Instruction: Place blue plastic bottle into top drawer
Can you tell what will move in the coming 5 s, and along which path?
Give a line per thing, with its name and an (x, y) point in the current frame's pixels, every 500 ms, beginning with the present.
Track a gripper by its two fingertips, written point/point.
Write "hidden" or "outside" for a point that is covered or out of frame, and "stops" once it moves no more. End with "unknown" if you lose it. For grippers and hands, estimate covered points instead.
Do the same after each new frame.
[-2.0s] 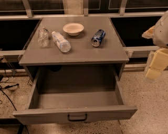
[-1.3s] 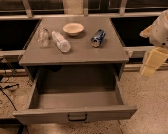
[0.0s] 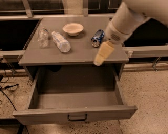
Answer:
robot gripper: (97, 64)/(106, 32) (90, 62)/(101, 31) (84, 61)/(95, 32) (77, 62)/(89, 33) (71, 61)/(84, 34) (65, 59)/(80, 34) (60, 58)/(76, 34) (59, 59)/(75, 37) (57, 59)/(74, 38) (56, 56)/(73, 39) (55, 54)/(71, 38)

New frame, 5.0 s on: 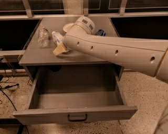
blue-labelled plastic bottle: (61, 42) (61, 42) (61, 42) (62, 41) (62, 40) (62, 39) (64, 37) (67, 33) (66, 32) (66, 32) (69, 31)
robot gripper: (55, 54)/(71, 38) (54, 52)/(71, 38) (56, 51)/(70, 38) (61, 49)/(68, 41) (62, 48)/(68, 41) (63, 47)/(69, 40) (65, 44)/(70, 37) (68, 40)/(72, 32) (67, 38)/(72, 30) (68, 38)/(73, 29) (74, 38)/(78, 30)

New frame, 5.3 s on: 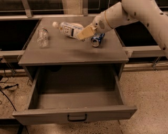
blue-labelled plastic bottle: (72, 31) (78, 31) (80, 32) (80, 37) (80, 42) (81, 50) (81, 63) (79, 71) (78, 77) (76, 81) (75, 85)
robot gripper: (78, 38)/(82, 30) (85, 40)/(89, 31) (87, 41)/(91, 31) (89, 46)/(92, 36) (92, 52)/(94, 40) (93, 60)/(96, 47) (92, 72)/(95, 58) (90, 81)/(92, 66) (88, 86)/(90, 71) (86, 89)/(87, 75) (85, 92)/(86, 78)

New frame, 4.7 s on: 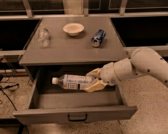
blue-labelled plastic bottle: (75, 82) (76, 87) (77, 89) (77, 90) (77, 90) (76, 89) (75, 90) (75, 91) (75, 92) stops
robot gripper: (86, 90)/(86, 76) (85, 93)/(86, 79) (86, 95)/(86, 81) (87, 96)/(87, 83) (86, 95)/(86, 83) (85, 95)/(85, 82) (84, 95)/(83, 83) (83, 96)/(83, 84) (84, 97)/(84, 85) stops

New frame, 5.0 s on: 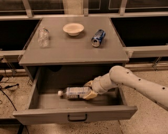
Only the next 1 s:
robot gripper: (84, 98)/(84, 86) (84, 100)/(85, 84) (87, 106)/(87, 77)

